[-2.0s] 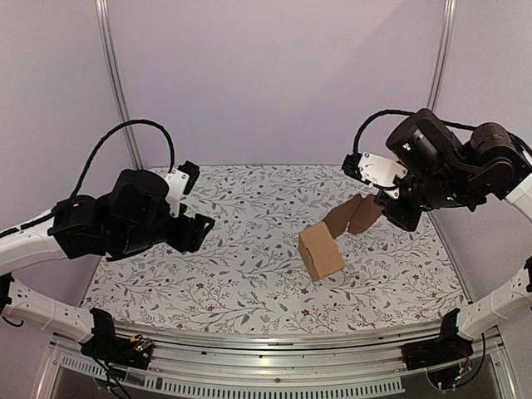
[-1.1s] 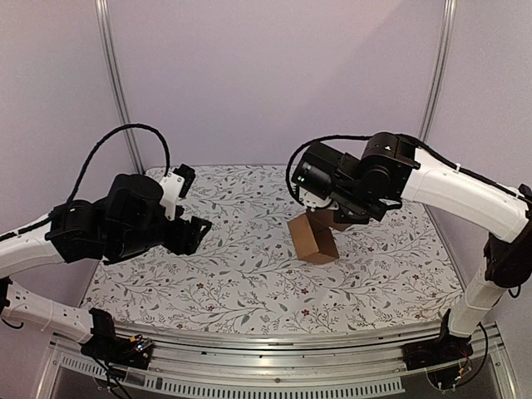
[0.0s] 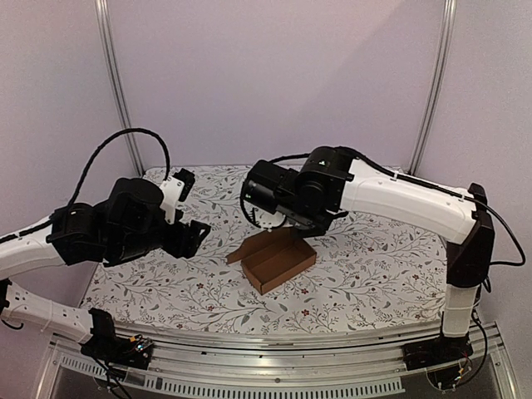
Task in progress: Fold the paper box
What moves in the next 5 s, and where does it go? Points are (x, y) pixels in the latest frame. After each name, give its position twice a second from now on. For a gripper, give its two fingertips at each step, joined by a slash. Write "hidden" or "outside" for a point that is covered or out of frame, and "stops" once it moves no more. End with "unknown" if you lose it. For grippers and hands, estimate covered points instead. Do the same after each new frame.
brown cardboard box: (275, 254) (275, 254) (275, 254) (275, 254) (274, 255) (266, 258) (254, 261) stops
robot's left gripper: (183, 216)/(209, 229) (191, 237)/(215, 250) (195, 253)/(219, 261) (187, 260)/(211, 262) (180, 256)/(203, 256) (173, 259)/(195, 255) (173, 260)/(194, 256) (180, 255)/(198, 255) (183, 245)/(200, 248) (187, 247)/(203, 251) (188, 247)/(204, 251)
robot's right gripper: (308, 223)/(305, 197) (336, 214)/(354, 178) (336, 223)/(363, 213) (326, 241)/(331, 241) (313, 247)/(313, 247) (300, 263)/(300, 263) (295, 280)/(299, 279) (308, 263)/(334, 253) (305, 253)/(329, 236) (293, 251)/(303, 238) (293, 250)/(298, 243)

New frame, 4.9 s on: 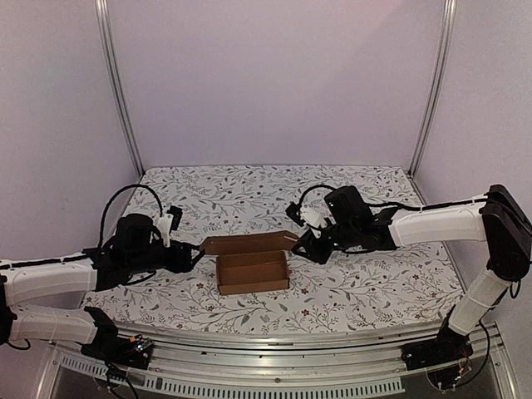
brown cardboard box: (252, 263) (252, 261) (253, 253) (258, 260) (266, 271) (267, 277) (265, 279) (265, 279) (264, 276) (262, 272) (260, 271)
robot's left gripper: (188, 247)/(204, 251) (188, 248)/(204, 251) (188, 248)/(204, 252) (195, 244)/(211, 249) (211, 243)/(222, 250) (217, 248)/(225, 257) (219, 250)/(225, 257) (220, 251)/(223, 255) (224, 255)/(224, 255) (225, 254)/(225, 254) (227, 260)/(227, 260)
robot's right gripper: (293, 250)/(298, 243) (295, 248)/(296, 246) (299, 248)/(299, 248) (306, 257)/(306, 257) (318, 271)/(318, 271) (317, 276)/(317, 276) (316, 278)/(316, 278) (316, 278)/(316, 278) (314, 277)/(314, 277) (308, 272)/(308, 272) (299, 272)/(299, 272)

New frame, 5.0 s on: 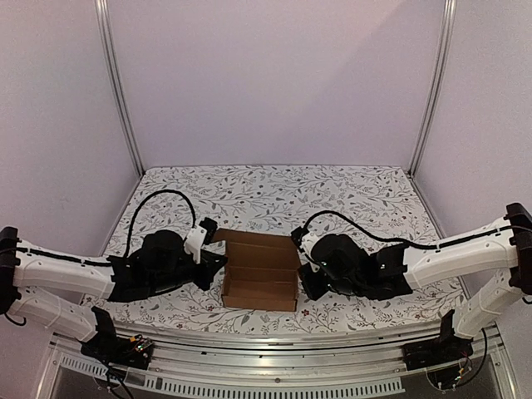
brown cardboard box: (260, 271) (263, 272) (264, 278) (266, 285) (269, 287) (275, 287) (283, 284) (292, 279) (301, 271) stops
robot's left gripper: (227, 261)/(227, 261) (230, 263)/(230, 263) (236, 270)/(236, 270) (236, 280)/(236, 280) (241, 284)/(241, 284) (244, 286)/(244, 286) (249, 284)/(249, 284) (259, 278)/(259, 278) (271, 273)/(271, 273) (268, 272)/(275, 276) (259, 276)/(273, 283)
robot's right gripper: (298, 272)/(298, 271) (295, 268)/(295, 268) (297, 273)/(297, 273) (300, 281)/(300, 281) (300, 288)/(303, 286) (296, 291)/(313, 283) (314, 288)/(337, 275) (307, 240)/(327, 231) (294, 230)/(303, 226) (291, 242)/(295, 239) (290, 246)/(294, 245)

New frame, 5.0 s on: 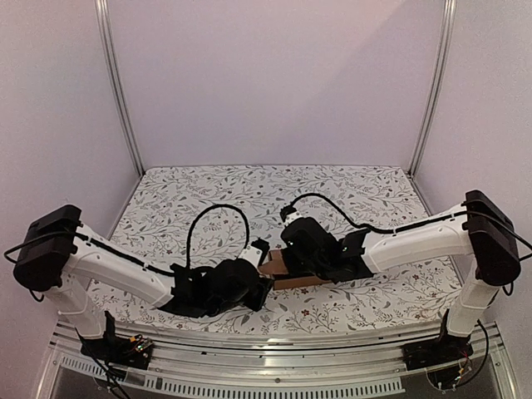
brown cardboard box: (302, 268) (302, 268) (304, 271) (306, 273) (308, 273) (309, 273) (309, 273) (304, 275) (297, 278) (292, 282) (288, 289)
robot's left gripper: (259, 276)/(273, 283) (252, 275)/(266, 281) (242, 264)/(258, 270) (260, 256)/(276, 261) (269, 259)/(284, 266) (268, 261)/(283, 268) (267, 261)/(281, 268) (262, 263)/(275, 271) (254, 266)/(268, 275) (247, 265)/(261, 273) (246, 266)/(259, 273)
robot's right gripper: (290, 246)/(294, 245) (291, 252)/(293, 251) (294, 259)/(295, 259) (296, 262)/(299, 261) (300, 258)/(307, 255) (313, 255)/(334, 244) (332, 264)/(356, 256) (327, 259)/(342, 258) (323, 264)/(330, 265) (323, 268)/(326, 268) (319, 275)/(328, 276)

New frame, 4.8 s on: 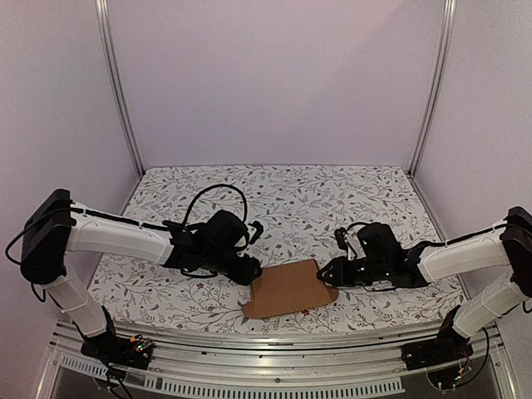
brown cardboard box: (288, 289) (288, 289) (288, 288) (288, 288) (291, 287) (293, 286) (295, 286) stops
robot's left gripper: (246, 265)/(259, 272) (245, 265)/(259, 272) (245, 264)/(259, 272) (244, 262)/(258, 269) (235, 264)/(249, 269) (225, 280)/(243, 279) (243, 282)/(259, 272) (256, 289)/(267, 275) (263, 288)/(269, 274) (266, 292)/(271, 279) (269, 291)/(272, 280)
robot's right gripper: (318, 275)/(324, 276) (317, 270)/(327, 271) (318, 271)/(326, 272) (316, 271)/(324, 272) (318, 269)/(319, 269) (323, 269)/(323, 269) stops

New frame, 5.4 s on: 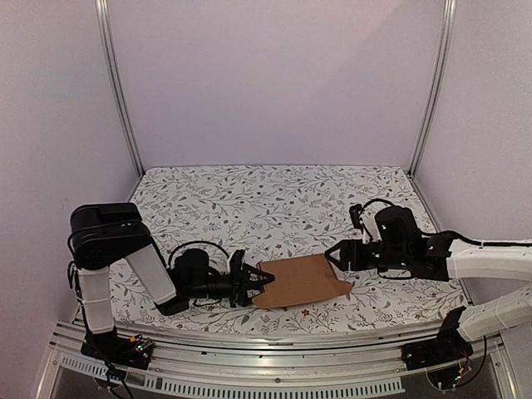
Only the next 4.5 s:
brown cardboard box: (299, 282) (298, 275) (290, 270) (279, 257) (272, 259) (267, 265) (262, 268) (262, 269) (262, 271) (272, 268)
robot's left gripper: (270, 289)/(273, 278) (268, 281)/(271, 271) (258, 271)/(261, 261) (245, 251)/(246, 242) (239, 254)/(237, 246) (237, 255)/(232, 246) (233, 254)/(226, 247) (232, 256)/(226, 248) (231, 258)/(225, 251) (221, 250)/(221, 243)
robot's right gripper: (326, 254)/(343, 253) (345, 233)/(369, 216) (349, 248)/(365, 214) (349, 275)/(353, 221) (341, 280)/(339, 240) (323, 279)/(317, 253) (313, 278)/(304, 260) (305, 276)/(299, 262) (304, 276)/(299, 266) (311, 280)/(307, 265)

